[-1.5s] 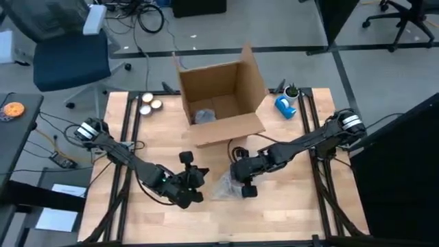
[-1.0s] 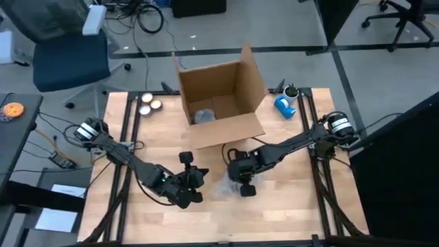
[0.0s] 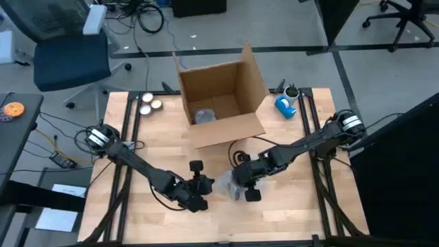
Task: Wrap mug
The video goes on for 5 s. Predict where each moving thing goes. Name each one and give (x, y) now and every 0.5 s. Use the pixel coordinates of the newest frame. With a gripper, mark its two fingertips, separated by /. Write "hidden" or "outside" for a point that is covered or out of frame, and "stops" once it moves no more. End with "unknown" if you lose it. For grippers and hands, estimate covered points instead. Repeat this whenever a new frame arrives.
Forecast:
bubble wrap sheet: (239, 183) (241, 183) (243, 184) (246, 184) stops
left gripper: (215, 180)/(215, 181) (218, 181)/(218, 183) (222, 183)/(222, 184) stops

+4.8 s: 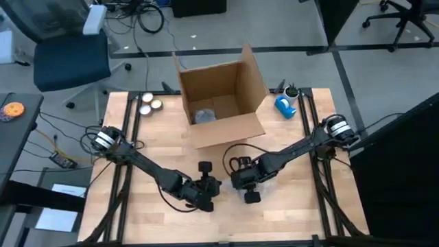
left gripper: (222, 182)/(222, 183) (226, 184)/(226, 185) (231, 185)/(231, 187) (235, 187)/(235, 189) (244, 177)/(244, 178) (243, 175)/(243, 177) (235, 176)/(235, 177) (235, 177)/(235, 178) stops
right gripper: (238, 185)/(237, 181) (247, 183)/(245, 180) (255, 182)/(254, 178) (264, 180)/(263, 177) (263, 182)/(262, 179) (257, 186)/(257, 183) (247, 189)/(246, 187) (246, 186)/(245, 184) (247, 181)/(246, 179) (255, 191)/(254, 189) (248, 190)/(247, 188)

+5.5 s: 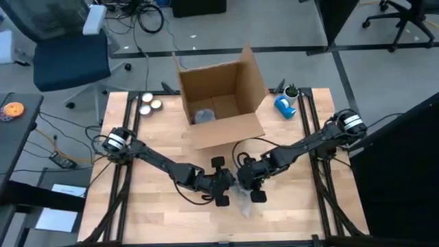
bubble wrap sheet: (244, 189) (245, 188) (247, 187) (248, 186) (249, 186) (250, 185) (251, 184) (252, 183) stops
left gripper: (236, 179)/(236, 180) (236, 179)/(236, 180) (236, 179)/(236, 180) (236, 180)/(236, 181) (236, 181)/(236, 182) (238, 182)/(238, 183) (240, 182)/(240, 184) (244, 183)/(244, 185) stops
right gripper: (243, 186)/(242, 183) (244, 184)/(243, 182) (245, 183)/(245, 180) (242, 181)/(241, 179) (244, 181)/(244, 178) (246, 182)/(245, 178) (247, 181)/(246, 178) (249, 182)/(248, 176) (252, 185)/(250, 175) stops

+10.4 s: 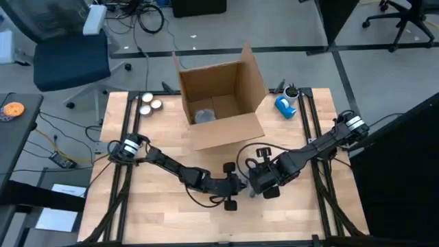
right gripper: (255, 191)/(252, 178) (253, 195)/(249, 181) (253, 197)/(249, 182) (253, 196)/(249, 182) (254, 196)/(250, 182) (254, 198)/(250, 182) (253, 199)/(249, 182) (253, 198)/(249, 182) (255, 198)/(251, 182) (256, 199)/(253, 183) (261, 199)/(258, 183)

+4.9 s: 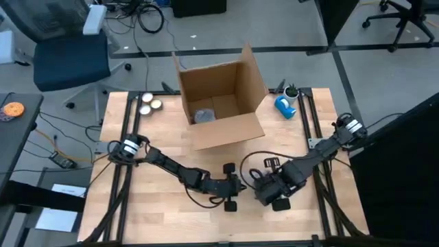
pink mug: hidden hidden hidden hidden hidden (245, 173) (219, 129) (215, 93) hidden hidden hidden
bubble wrap sheet: (261, 185) hidden hidden hidden hidden (246, 170) (219, 128) (216, 88) (213, 103) hidden hidden
open cardboard box: (221, 100) (221, 100) (221, 100) (221, 100) (221, 100) (221, 100) (221, 100) (221, 100) (221, 100) (220, 102) (219, 115)
bubble-wrapped bundle: (204, 118) (204, 118) (204, 118) (204, 118) (204, 118) (204, 118) (204, 118) (204, 118) (204, 118) (204, 120) (202, 132)
left gripper: (248, 187)/(248, 188) (247, 187)/(247, 188) (247, 187)/(247, 189) (246, 188)/(246, 190) (238, 188)/(238, 189) (225, 187)/(225, 188) (235, 186)/(235, 187) (254, 184)/(254, 185) (257, 183)/(257, 184) stops
right gripper: (261, 199)/(258, 183) (259, 197)/(257, 183) (257, 196)/(255, 183) (253, 193)/(252, 184) (247, 188)/(246, 181) (239, 183)/(239, 174) (215, 146)/(214, 136) (213, 103)/(213, 93) (207, 112)/(210, 103) (204, 119)/(207, 111) (202, 132)/(204, 122)

